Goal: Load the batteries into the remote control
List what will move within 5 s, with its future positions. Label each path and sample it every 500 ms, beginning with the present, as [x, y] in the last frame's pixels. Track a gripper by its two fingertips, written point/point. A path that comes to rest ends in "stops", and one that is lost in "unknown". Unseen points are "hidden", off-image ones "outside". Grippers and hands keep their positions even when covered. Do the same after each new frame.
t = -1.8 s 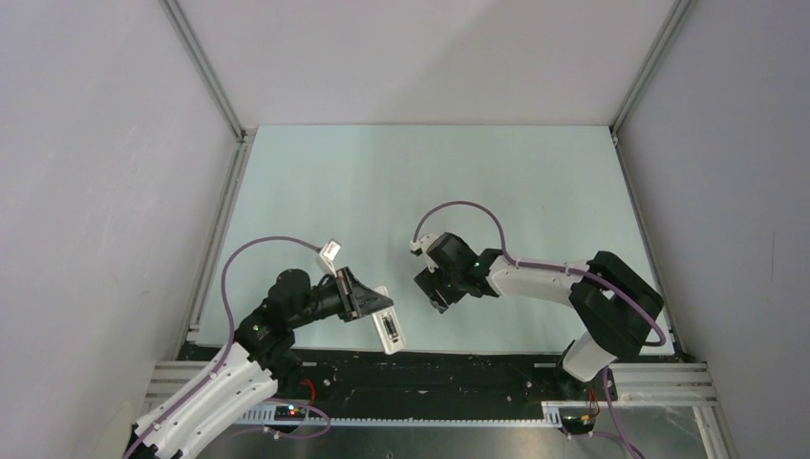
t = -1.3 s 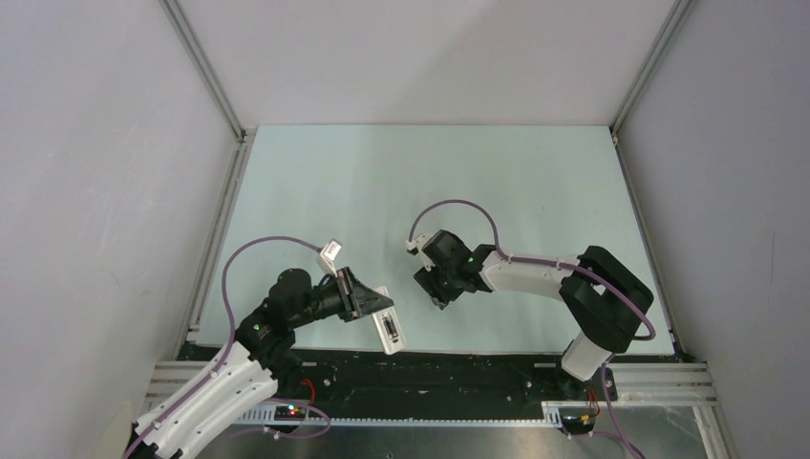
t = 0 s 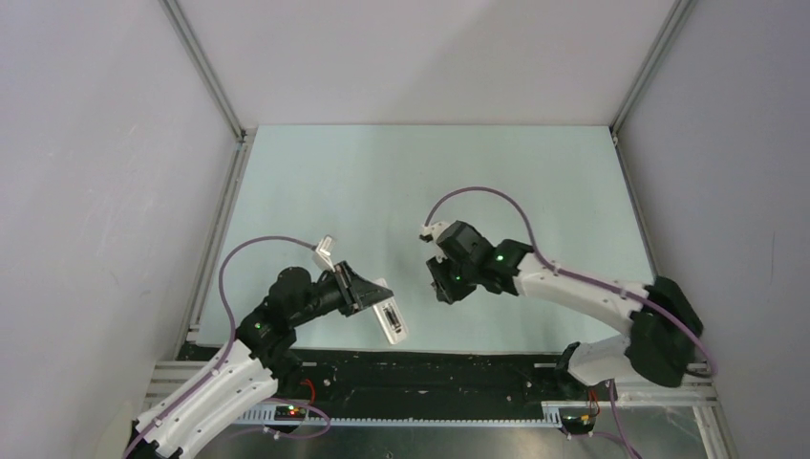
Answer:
white remote control: [389, 312] [383, 282] [384, 275] stops
small battery: [435, 290] [419, 281] [405, 275] [396, 275] hidden hidden hidden hidden hidden hidden hidden
robot's left gripper: [388, 293]/[391, 291] [373, 259]/[375, 257] stops
robot's right gripper: [440, 297]/[446, 292] [430, 295]/[436, 291] [410, 282]/[416, 277] [406, 281]/[412, 275] [394, 283]/[400, 277] stops

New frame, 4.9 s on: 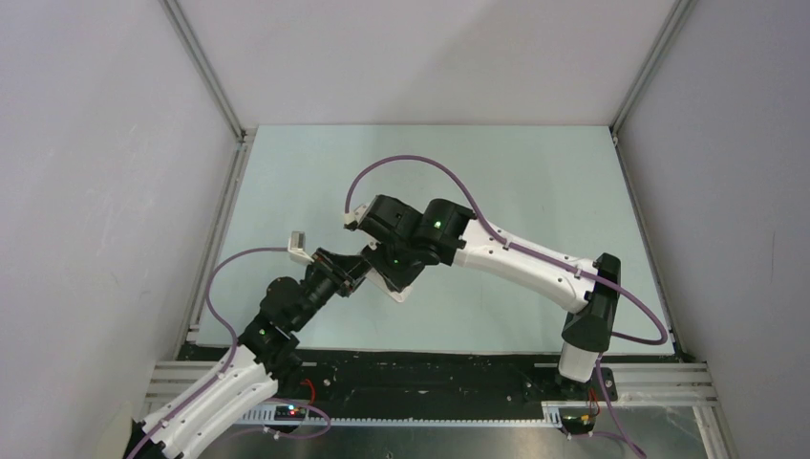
robot's right gripper: [393, 285]/[398, 279] [392, 285]/[399, 277] [389, 287]/[403, 271] [373, 285]/[397, 258] [425, 244]/[460, 233] [469, 231]/[500, 237] [402, 269]/[430, 269] [390, 267]/[414, 272] [389, 269]/[406, 273] [387, 272]/[400, 275] [388, 272]/[397, 274]

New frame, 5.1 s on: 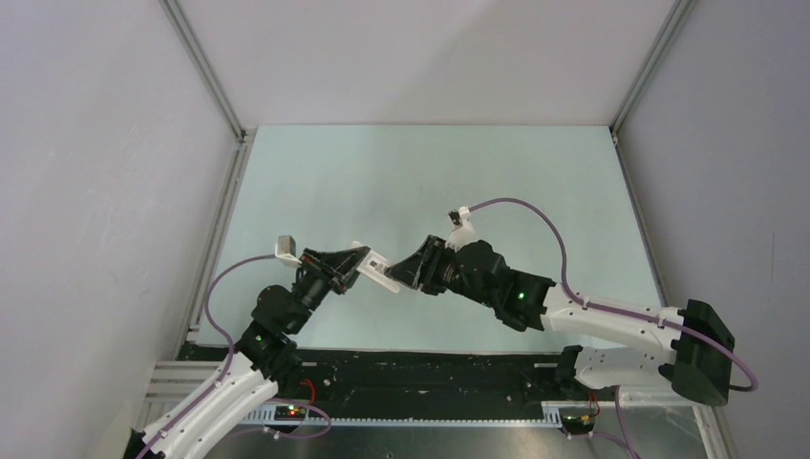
white remote control: [376, 266] [377, 268] [375, 267] [375, 266] [375, 266] [375, 267] [376, 271] [395, 272] [421, 271] [446, 270] [455, 270]
robot's left gripper: [370, 251]/[368, 247] [370, 251]/[369, 248] [369, 250]/[367, 247] [367, 250]/[366, 247] [367, 250]/[365, 247] [367, 250]/[365, 247] [368, 252]/[363, 243] [373, 264]/[371, 247] [361, 281]/[374, 266] [350, 288]/[368, 274] [344, 291]/[362, 276]
robot's right gripper: [387, 272]/[397, 274] [380, 274]/[395, 276] [375, 273]/[385, 275] [370, 271]/[384, 273] [374, 271]/[384, 273] [377, 270]/[386, 273] [380, 271]/[385, 272] [412, 254]/[417, 255] [468, 269]/[476, 267] [457, 269]/[462, 265] [452, 284]/[461, 274]

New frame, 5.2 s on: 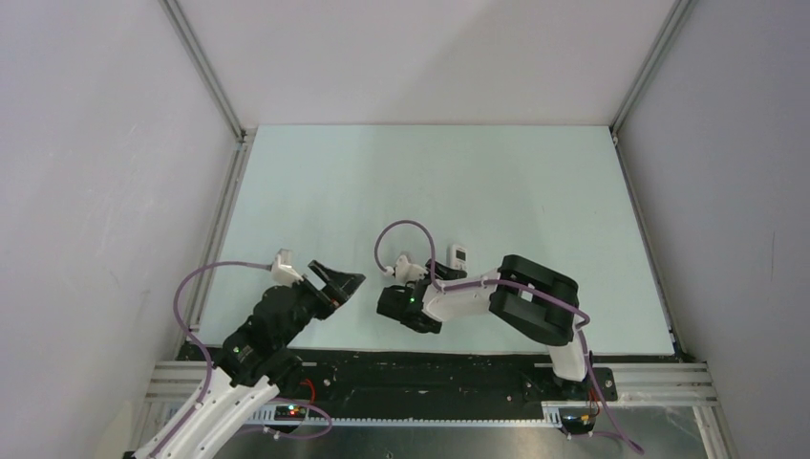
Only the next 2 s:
robot's right gripper: [452, 285]/[463, 272] [415, 301]/[439, 281] [447, 269]/[480, 263] [491, 274]/[517, 277] [482, 285]/[512, 286]

